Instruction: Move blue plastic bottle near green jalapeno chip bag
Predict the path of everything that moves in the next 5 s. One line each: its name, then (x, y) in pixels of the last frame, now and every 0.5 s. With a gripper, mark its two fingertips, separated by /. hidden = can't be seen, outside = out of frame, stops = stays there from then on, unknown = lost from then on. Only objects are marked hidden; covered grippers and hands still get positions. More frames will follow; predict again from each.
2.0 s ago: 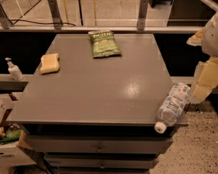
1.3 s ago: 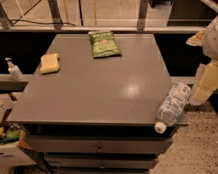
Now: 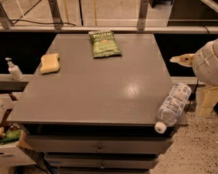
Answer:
clear plastic bottle with blue label: (173, 106) (173, 106) (173, 106) (172, 105) (167, 104) (161, 100) (158, 92) (160, 85) (163, 77) (158, 62) (149, 54)
robot gripper with yellow fingers: (170, 60)/(199, 118) (166, 68)/(197, 120) (163, 75)/(194, 123) (162, 83)/(185, 120) (163, 89)/(176, 113) (160, 84)/(172, 108) (157, 77)/(169, 99) (160, 70)/(170, 92) (163, 64)/(172, 84) (159, 50)/(166, 70) (151, 42)/(154, 61)

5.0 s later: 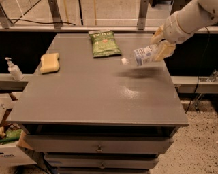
clear plastic bottle with blue label: (149, 54) (137, 55) (131, 54) (128, 51) (127, 49) (128, 48) (131, 52) (133, 53) (131, 52) (129, 51) (129, 52)
robot gripper with yellow fingers: (151, 42)/(154, 61) (140, 42)/(144, 61) (133, 42)/(137, 60) (129, 40)/(133, 57) (129, 37)/(133, 55) (129, 32)/(135, 55) (129, 24)/(140, 63) (127, 21)/(137, 60) (119, 13)/(130, 53) (117, 11)/(128, 52) (126, 16)/(136, 59)

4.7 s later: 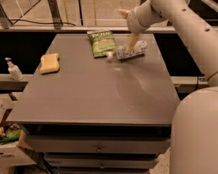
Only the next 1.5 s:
robot gripper with yellow fingers: (117, 10)/(127, 52) (131, 19)/(140, 62) (141, 16)/(150, 61) (150, 6)/(157, 54)

